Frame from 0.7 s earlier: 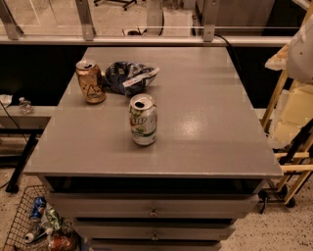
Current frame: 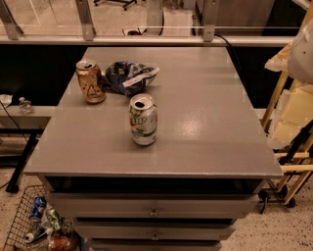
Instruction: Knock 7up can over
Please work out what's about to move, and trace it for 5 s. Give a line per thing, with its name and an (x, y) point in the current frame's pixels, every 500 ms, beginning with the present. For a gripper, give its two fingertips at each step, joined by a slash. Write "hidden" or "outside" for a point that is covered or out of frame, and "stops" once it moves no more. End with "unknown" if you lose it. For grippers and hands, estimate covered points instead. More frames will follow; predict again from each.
white and green 7up can: (143, 120) (143, 120) (143, 120) (143, 120) (143, 120) (143, 120) (143, 120) (143, 120) (143, 120) (143, 118) (142, 112)
robot gripper with cream fingers: (271, 145)/(266, 66) (255, 149)/(254, 71) (238, 153)/(243, 76) (219, 155)/(229, 79) (194, 151)/(211, 80) (173, 151)/(188, 83) (159, 155)/(173, 91) (151, 149)/(164, 91) (142, 143)/(155, 92) (136, 136)/(148, 94) (134, 126)/(144, 100)

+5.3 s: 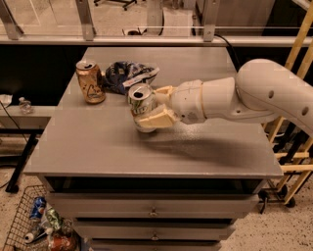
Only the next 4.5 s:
white and green 7up can: (143, 108) (142, 105) (137, 119) (129, 143) (128, 150) (128, 150) (128, 150) (128, 150) (126, 148) (129, 149)
robot gripper with cream fingers: (137, 122)/(145, 95) (142, 121)/(145, 92) (141, 135)/(138, 107) (137, 158)/(128, 132) (137, 165)/(126, 139) (137, 165)/(126, 139) (143, 172)/(120, 131) (151, 178)/(115, 121) (157, 177)/(116, 117) (172, 170)/(131, 108)

